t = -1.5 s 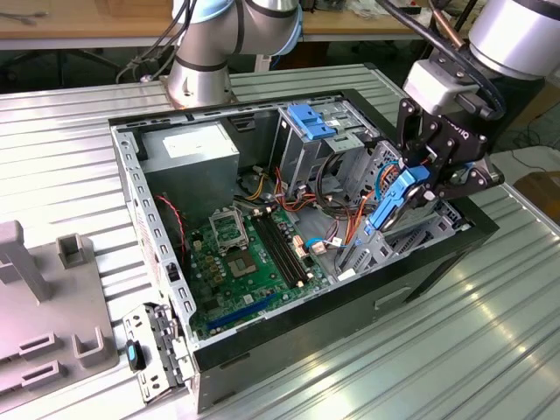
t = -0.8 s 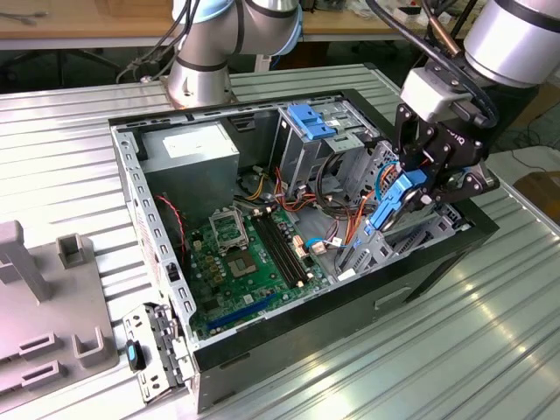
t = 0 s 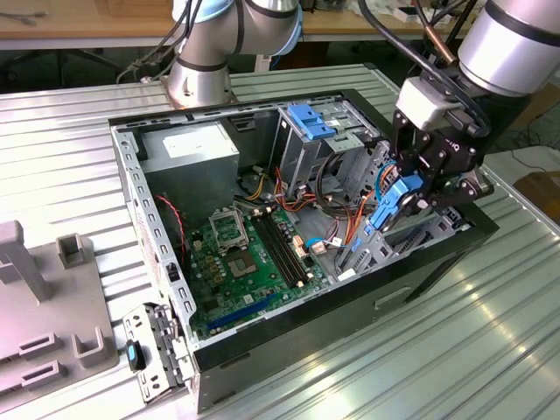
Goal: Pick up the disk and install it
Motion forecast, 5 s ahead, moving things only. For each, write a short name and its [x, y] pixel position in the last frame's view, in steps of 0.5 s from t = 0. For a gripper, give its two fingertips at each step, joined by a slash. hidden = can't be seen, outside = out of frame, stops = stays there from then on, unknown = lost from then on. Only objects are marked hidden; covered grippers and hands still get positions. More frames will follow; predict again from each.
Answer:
hard disk in blue caddy: [410, 200] [409, 203] [407, 205] [406, 207] [404, 209] [403, 210] [396, 220] [385, 234] stops
gripper: [399, 192]/[413, 208] [398, 194]/[411, 211] [396, 197]/[409, 213] [394, 200]/[407, 216] [393, 202]/[406, 218] [392, 203]/[405, 219] [392, 204]/[404, 220] [389, 199]/[408, 223] [395, 205]/[405, 218] [407, 209]/[407, 209] [413, 207]/[413, 207]

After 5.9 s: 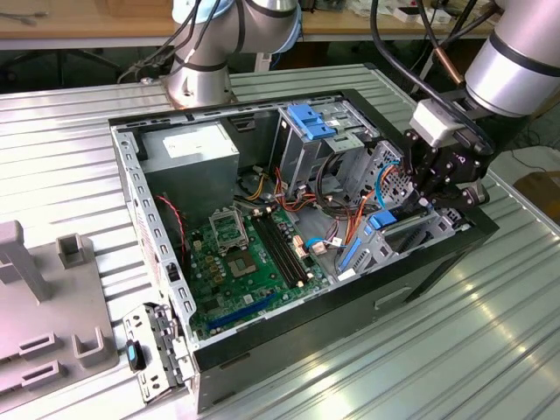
gripper: [415, 205]/[416, 206] [421, 203]/[421, 203] [423, 198]/[423, 198] [422, 192]/[422, 192] [424, 181]/[424, 182] [424, 173]/[424, 173] [422, 164]/[422, 165] [417, 157]/[418, 157] [413, 152]/[413, 152] stops

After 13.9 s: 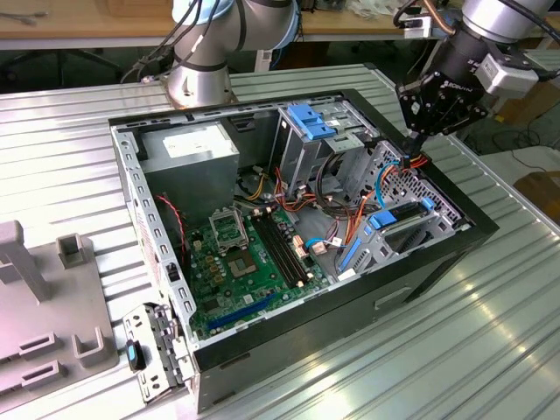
gripper: [412, 147]/[413, 147] [412, 146]/[413, 146] [413, 146]/[414, 146] [414, 146]/[414, 146] [415, 145]/[415, 145] [416, 145]/[416, 145] [416, 145]/[417, 145] [416, 145]/[417, 145] [422, 143]/[422, 143] stops

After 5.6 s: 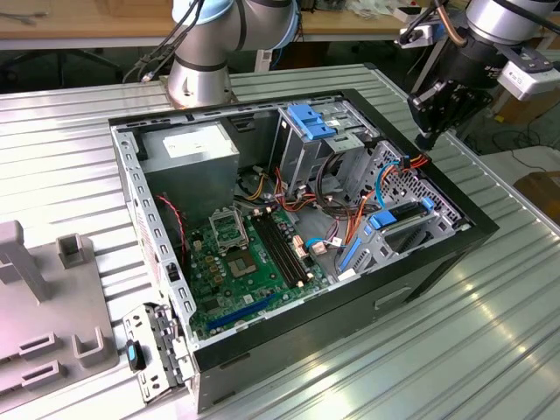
gripper: [424, 143]/[425, 143] [426, 144]/[426, 144] [427, 145]/[427, 144] [423, 145]/[431, 144] [420, 152]/[432, 149] stops

